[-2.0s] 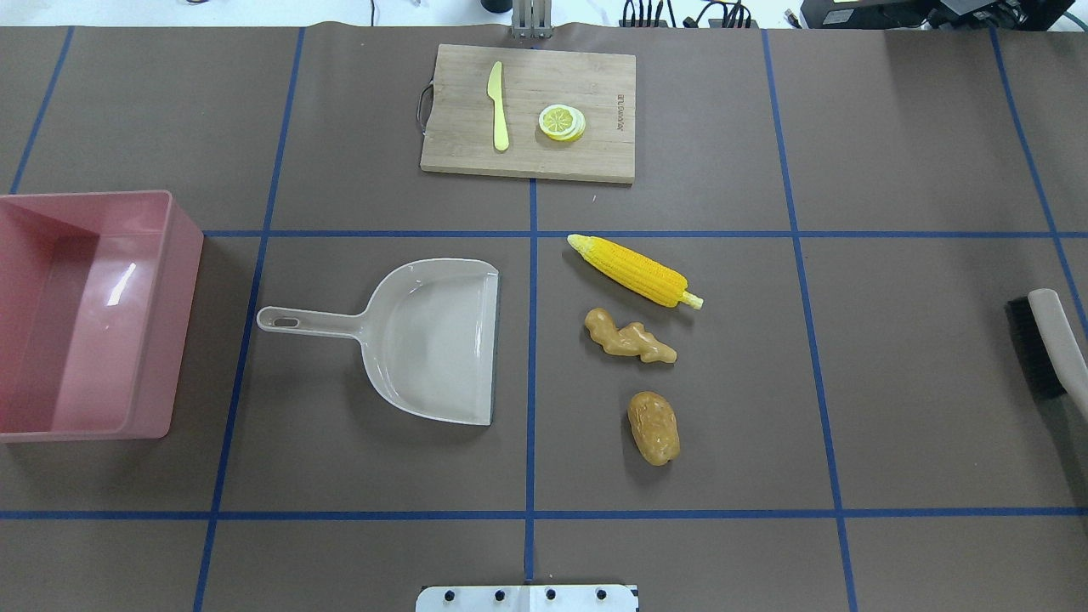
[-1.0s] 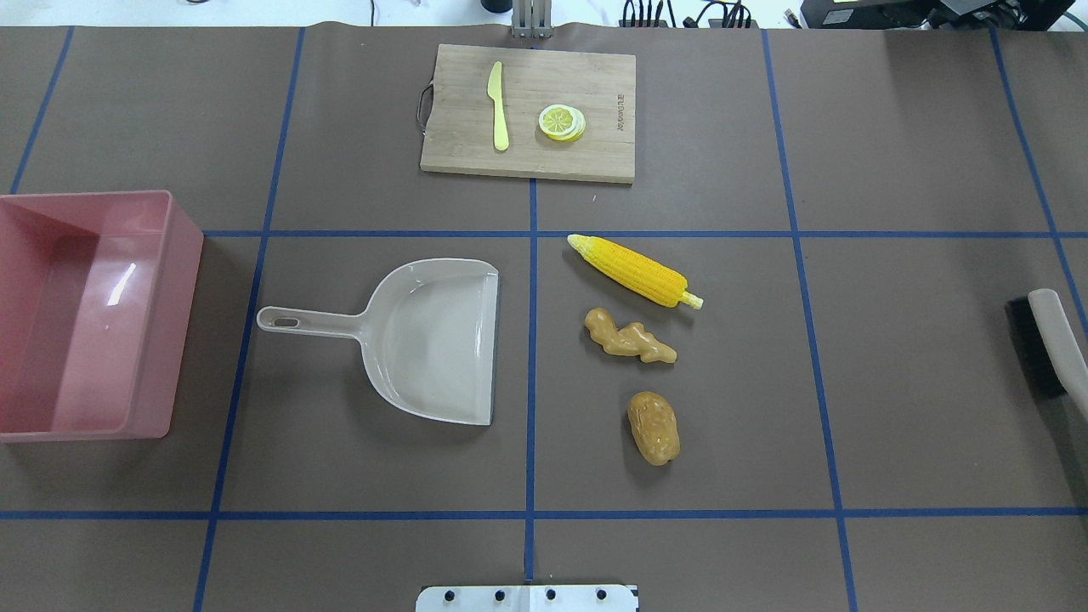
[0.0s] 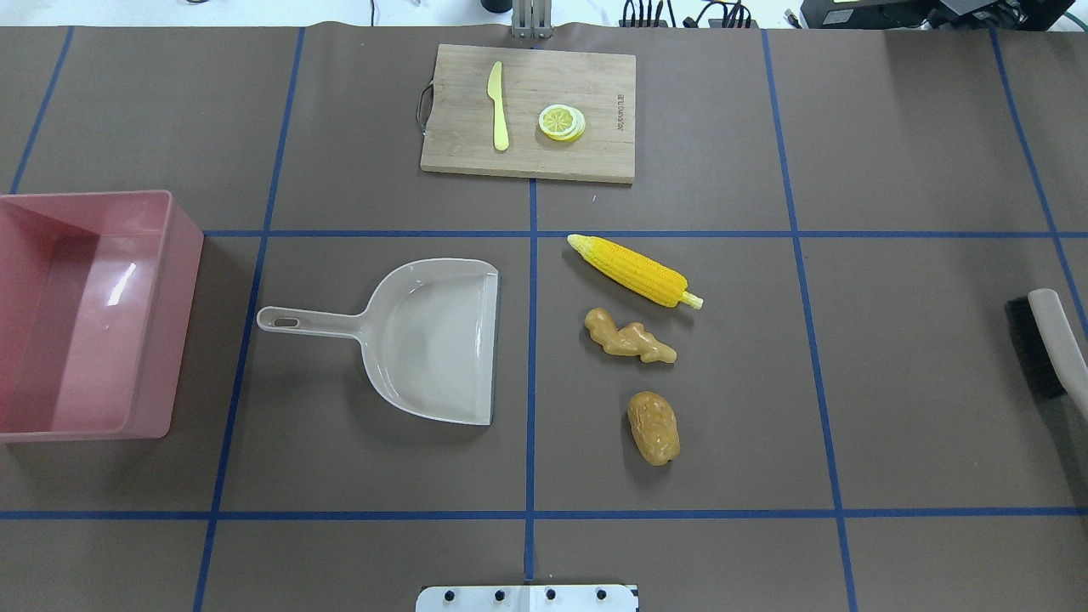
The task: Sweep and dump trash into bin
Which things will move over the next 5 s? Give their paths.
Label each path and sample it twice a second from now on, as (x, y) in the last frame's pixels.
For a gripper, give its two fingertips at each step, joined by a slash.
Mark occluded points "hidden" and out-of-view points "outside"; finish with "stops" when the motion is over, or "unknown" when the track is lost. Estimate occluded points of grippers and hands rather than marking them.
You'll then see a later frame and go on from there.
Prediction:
robot's left gripper: outside outside (49, 70)/(105, 111) (165, 86)/(210, 137) (218, 103)/(253, 162) (270, 133)/(291, 198) (348, 193)/(352, 260) (343, 259)/(337, 324) (330, 291)/(322, 353) (334, 290)/(328, 350) (349, 298)/(343, 357)
robot's right gripper: outside outside outside outside outside outside outside outside (1086, 428)/outside (1067, 449)/outside (1083, 469)/outside

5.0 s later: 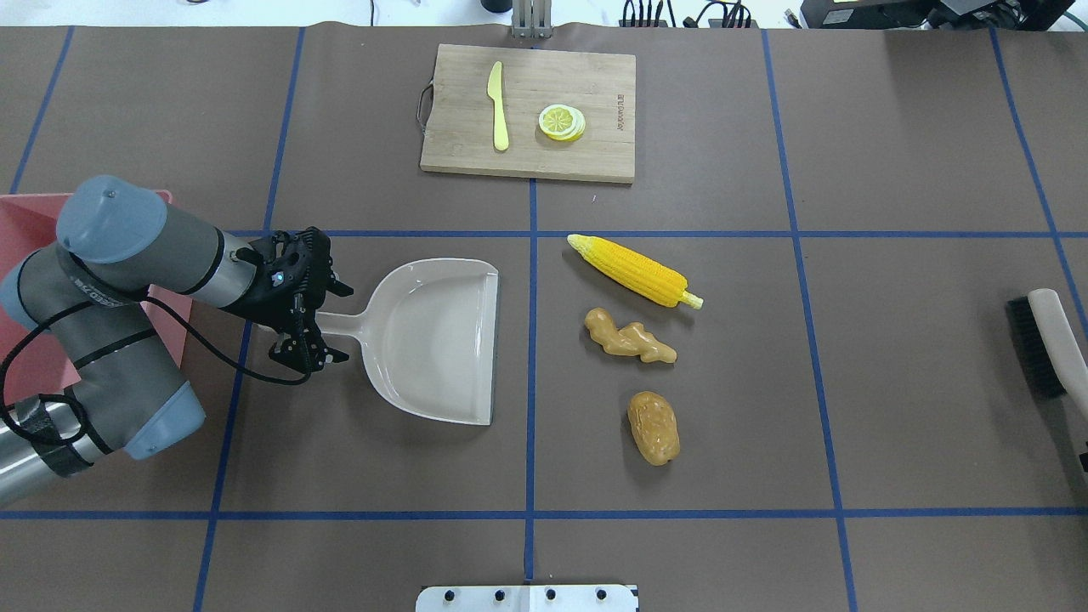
hand brush with black bristles: (1064, 371) (1049, 371) (1035, 371) (958, 381) (874, 397) (817, 428) (761, 459) (712, 466) (674, 442) (647, 413) (620, 384)
ginger root: (629, 338) (629, 338) (629, 338) (629, 338) (629, 338) (629, 338) (629, 338) (629, 338) (628, 337) (619, 323) (611, 309)
robot's left gripper: (350, 298)/(343, 357) (353, 298)/(346, 358) (353, 300)/(346, 360) (355, 301)/(348, 360) (358, 304)/(352, 363) (370, 310)/(363, 370) stops
robot's right gripper: (1084, 469)/outside outside (1075, 471)/outside (977, 482)/(997, 484) (876, 484)/(897, 487) (801, 506)/(823, 508) (768, 572)/(792, 575) (701, 572)/(725, 575) (663, 536)/(687, 539) (623, 490)/(646, 495) (594, 466)/(617, 473)

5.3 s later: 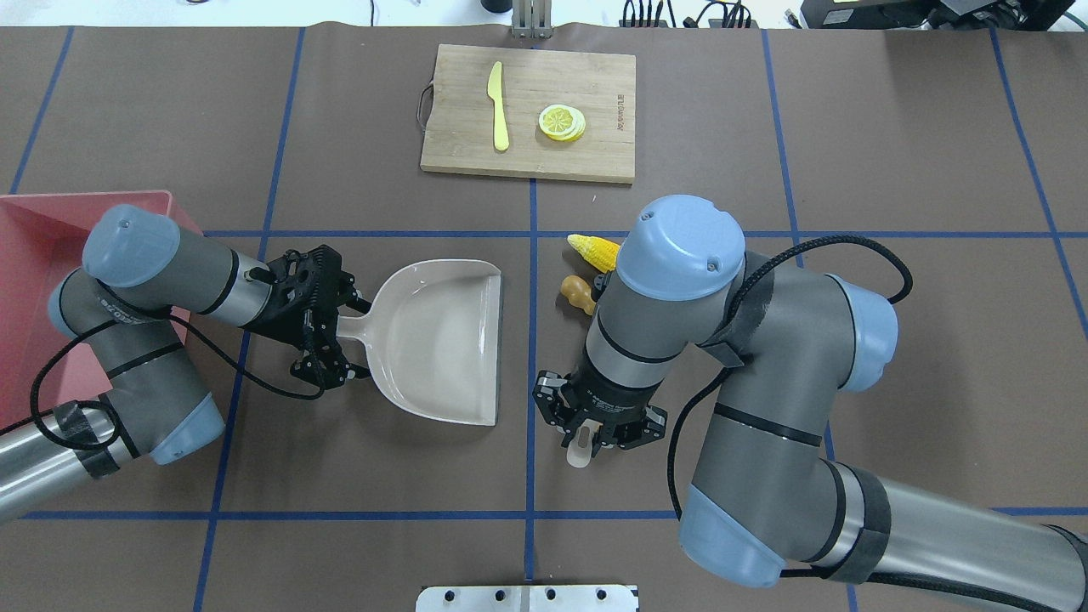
hand brush with black bristles: (604, 365) (649, 375) (635, 429) (609, 448) (549, 380) (502, 346) (575, 336) (670, 342) (708, 309) (728, 272) (702, 260)
brown potato: hidden (601, 408) (600, 406) (584, 396) (533, 366) (473, 335) (442, 299) stops
robot's right gripper: (567, 444)/(589, 452) (633, 470)/(657, 480) (636, 569)/(660, 578) (576, 525)/(599, 533) (526, 461)/(548, 470) (471, 432)/(491, 441) (547, 423)/(569, 435) (646, 432)/(670, 440) (747, 414)/(772, 411) (760, 354)/(781, 348) (737, 334)/(755, 327)

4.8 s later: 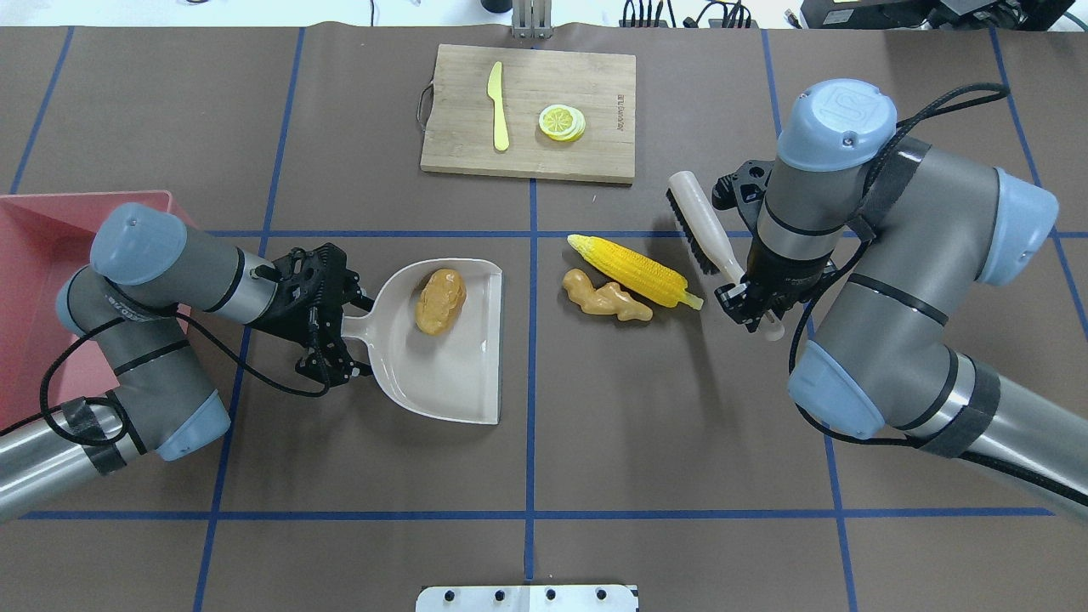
hand brush with black bristles: (716, 247) (686, 275) (652, 308) (615, 338) (587, 354) (563, 361) (538, 366) (525, 362) (573, 335) (656, 335) (739, 335)
yellow corn cob: (634, 270) (631, 273) (604, 285) (568, 298) (544, 304) (523, 308) (504, 311) (509, 311) (585, 311) (658, 306) (731, 301)
ginger root: (605, 297) (602, 299) (573, 312) (535, 325) (511, 330) (487, 337) (465, 344) stops
robot's right gripper: (749, 332)/(768, 325) (722, 353)/(740, 346) (687, 394)/(705, 387) (642, 429)/(662, 423) (609, 446)/(630, 442) (576, 454)/(597, 450) (550, 464)/(572, 460) (522, 461)/(545, 458) (578, 429)/(601, 428) (690, 426)/(712, 426) (758, 433)/(781, 432)

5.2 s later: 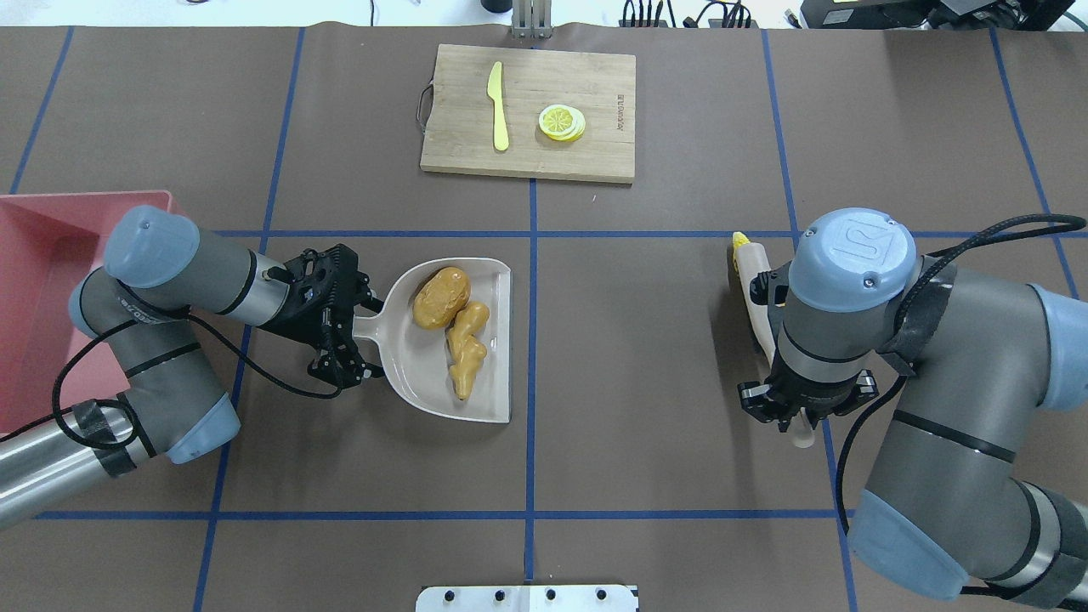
hand brush with black bristles: (768, 335) (831, 314) (856, 298) (848, 288) (807, 291) (790, 309) (817, 307) (805, 316) (760, 333) (711, 356) (661, 384)
yellow corn cob: (756, 299) (791, 288) (803, 285) (798, 286) (777, 291) (755, 297) (759, 298) (744, 304) (710, 314) (651, 319) (571, 322)
robot's right gripper: (782, 428)/(805, 426) (847, 405)/(872, 403) (902, 388)/(928, 383) (882, 378)/(905, 372) (818, 381)/(840, 377) (797, 402)/(822, 400) (856, 407)/(882, 402) (831, 393)/(853, 387) (788, 409)/(809, 404) (710, 456)/(732, 454) (653, 504)/(676, 502)

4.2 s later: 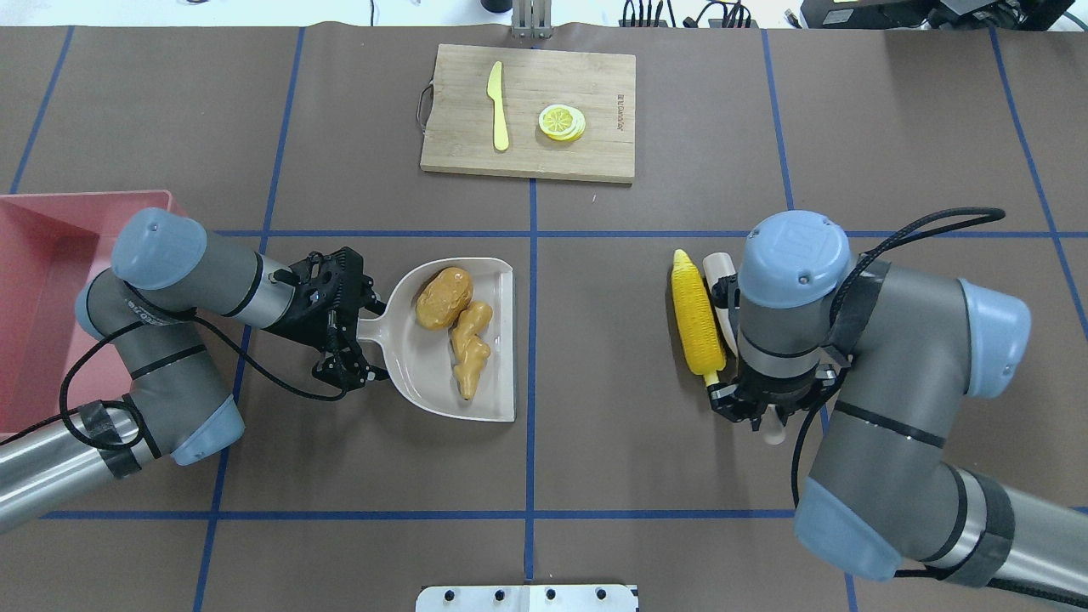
hand brush with black bristles: (740, 340) (689, 368) (638, 396) (602, 382) (566, 376) (535, 376) (506, 377) (500, 380) (522, 387) (580, 370) (632, 354)
yellow corn cob: (695, 318) (616, 320) (536, 323) (541, 325) (528, 325) (509, 323) (489, 322) (480, 326) (485, 335) stops
ginger root: (469, 348) (469, 348) (469, 348) (469, 348) (469, 348) (457, 352) (443, 355) stops
robot's right gripper: (755, 428)/(777, 424) (684, 478)/(707, 476) (639, 503)/(662, 501) (601, 478)/(623, 476) (563, 469)/(584, 468) (518, 460)/(540, 460) (485, 463)/(508, 463) (492, 472)/(514, 473) (512, 479)/(534, 480) (536, 478)/(558, 477) (658, 425)/(681, 423)

